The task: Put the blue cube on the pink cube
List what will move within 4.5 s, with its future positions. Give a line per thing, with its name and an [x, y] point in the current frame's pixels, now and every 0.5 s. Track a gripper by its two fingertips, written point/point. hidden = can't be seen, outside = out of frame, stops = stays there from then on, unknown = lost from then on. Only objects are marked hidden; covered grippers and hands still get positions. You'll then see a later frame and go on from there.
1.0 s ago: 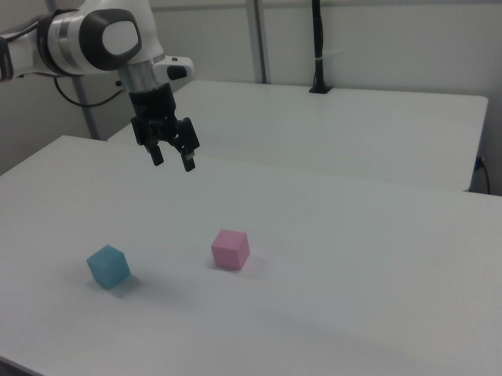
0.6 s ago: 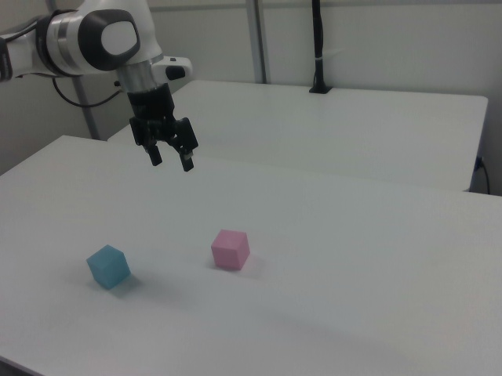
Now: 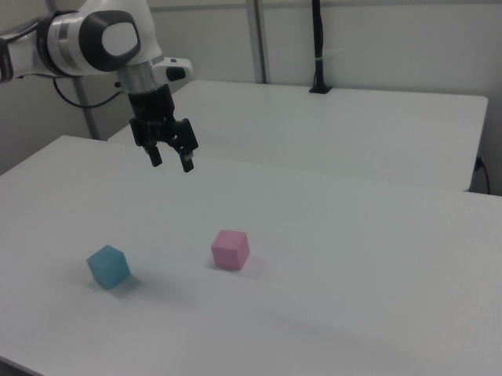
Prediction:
blue cube: [109, 267] [109, 267] [109, 267] [109, 267] [108, 263] [157, 236] [212, 208] [220, 220] [226, 228] [228, 233]
gripper: [190, 170]/[161, 166] [177, 183]/[146, 178] [128, 234]/[95, 231] [113, 261]/[85, 257] [119, 274]/[96, 271] [149, 213]/[130, 211] [227, 218]/[208, 214] [239, 232]/[220, 229] [236, 236]/[215, 233] [245, 234]/[211, 230]

